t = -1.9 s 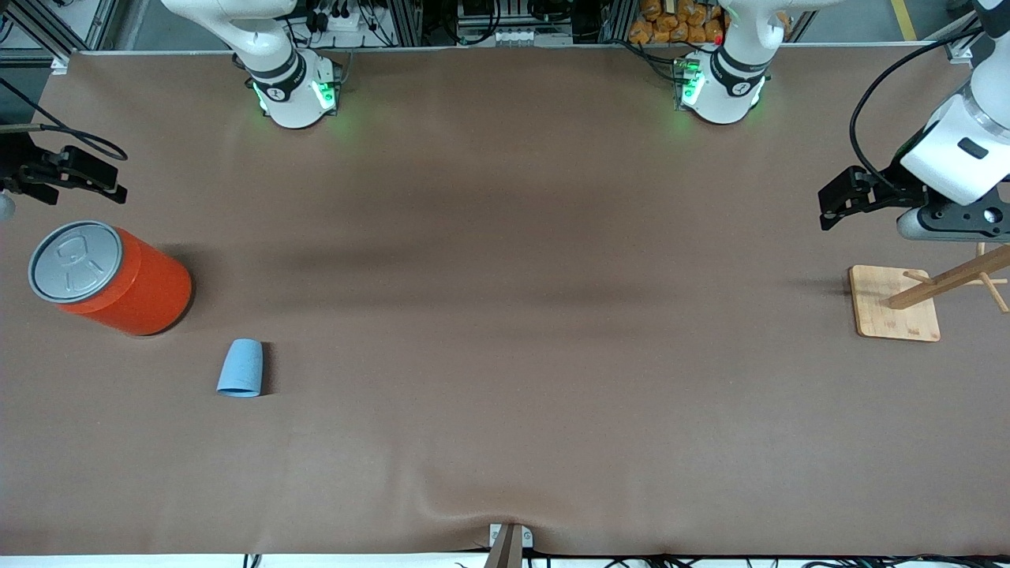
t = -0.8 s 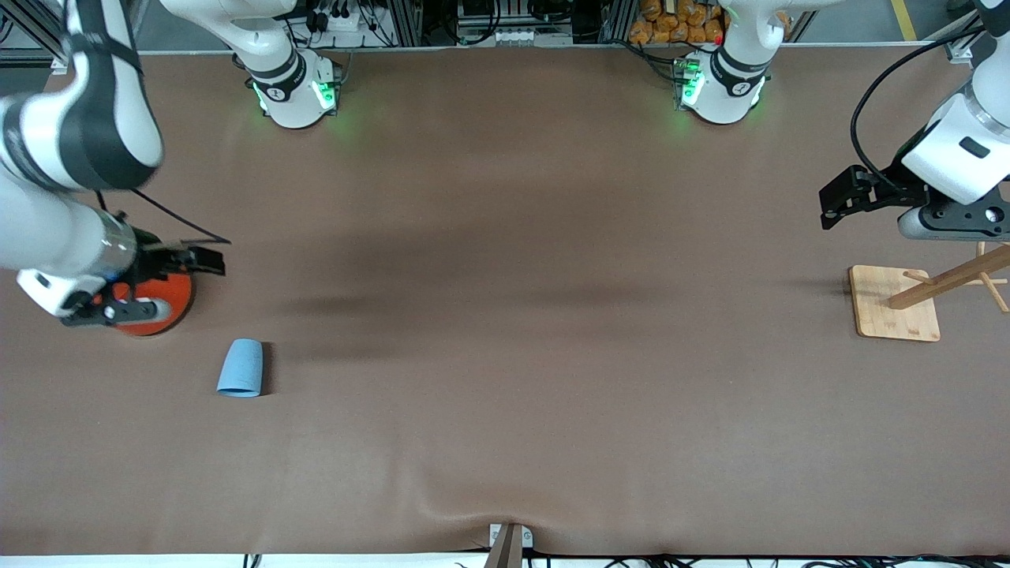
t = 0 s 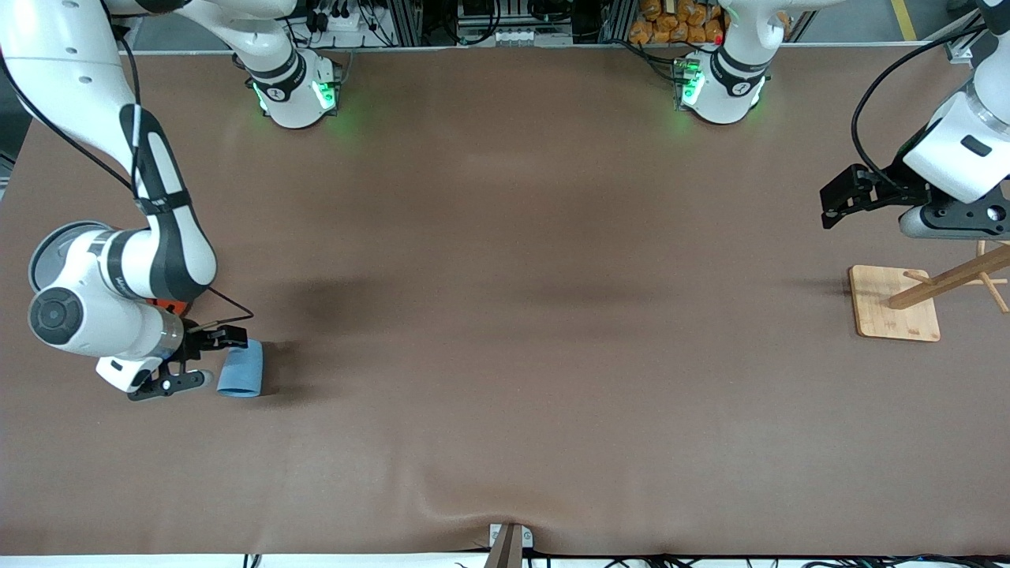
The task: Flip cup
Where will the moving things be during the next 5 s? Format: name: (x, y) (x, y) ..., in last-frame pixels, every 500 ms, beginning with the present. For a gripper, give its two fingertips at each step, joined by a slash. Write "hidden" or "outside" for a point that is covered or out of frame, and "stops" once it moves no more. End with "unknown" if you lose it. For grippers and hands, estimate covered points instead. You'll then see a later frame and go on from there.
light blue cup: (241, 368) (253, 372) (265, 377) (369, 366) (464, 316) (481, 299) (485, 297) (488, 295) stops
robot's left gripper: (826, 224)/(897, 226) (826, 224)/(897, 226) (832, 225)/(903, 226) (832, 225)/(902, 226) (832, 225)/(902, 226) (832, 225)/(902, 226) (831, 225)/(901, 226) (829, 224)/(899, 226) (799, 223)/(864, 228) (737, 241)/(792, 249) (679, 269)/(722, 278)
robot's right gripper: (197, 354)/(241, 343) (214, 374)/(255, 364) (241, 381)/(275, 369) (345, 374)/(372, 347) (444, 331)/(457, 298) (481, 313)/(483, 282) (489, 308)/(490, 271) (439, 295)/(453, 249) (364, 325)/(400, 285) (306, 334)/(353, 299) (231, 301)/(287, 274)

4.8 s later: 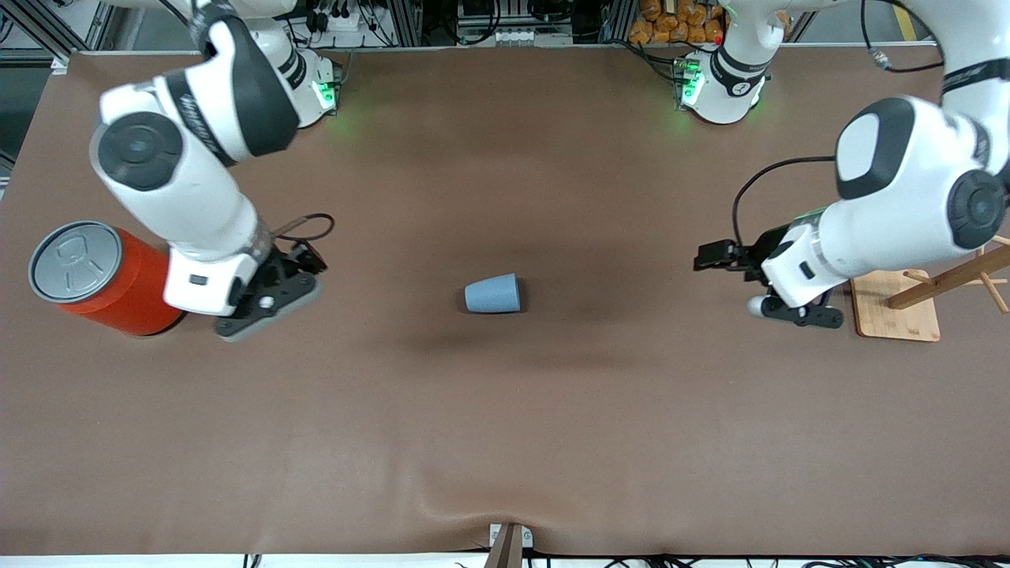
light blue cup: (492, 293) (492, 293) (492, 293) (492, 293) (492, 293) (492, 293) (492, 293) (497, 295) (559, 318) (622, 340) (730, 347)
robot's left gripper: (696, 265)/(743, 274) (642, 269)/(679, 277) (594, 266)/(624, 269) (568, 265)/(594, 267) (531, 267)/(551, 270) (514, 272)/(528, 275) (504, 282)/(517, 284) (498, 291)/(504, 292) (513, 315)/(514, 315) (611, 340)/(613, 340) (717, 344)/(720, 344)
robot's right gripper: (257, 316)/(311, 286) (169, 278)/(230, 257) (82, 256)/(148, 245) (18, 208)/(88, 203) outside/(66, 201) outside/(66, 200) (12, 195)/(84, 192) (33, 204)/(101, 197) (78, 219)/(145, 206) (95, 250)/(160, 238) (50, 240)/(119, 233)

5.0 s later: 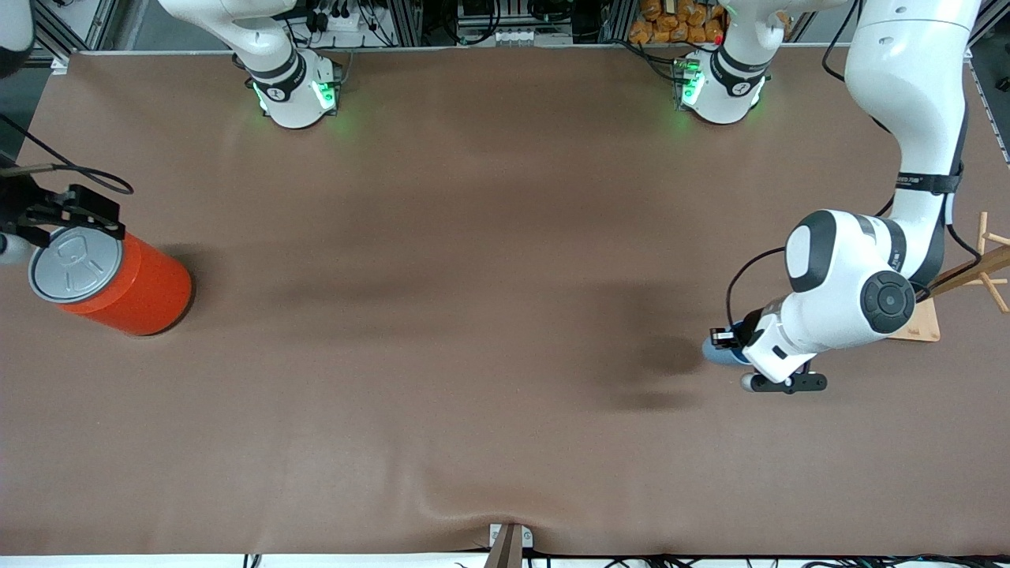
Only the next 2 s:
robot's left gripper: (715, 345)/(718, 345) (730, 343)/(732, 343) (729, 348)/(760, 348) (773, 312)/(830, 313) (808, 230)/(873, 230)
robot's right gripper: (52, 241)/(121, 233) outside/(56, 201) (16, 208)/(85, 205) (40, 204)/(108, 200) (18, 192)/(87, 186)

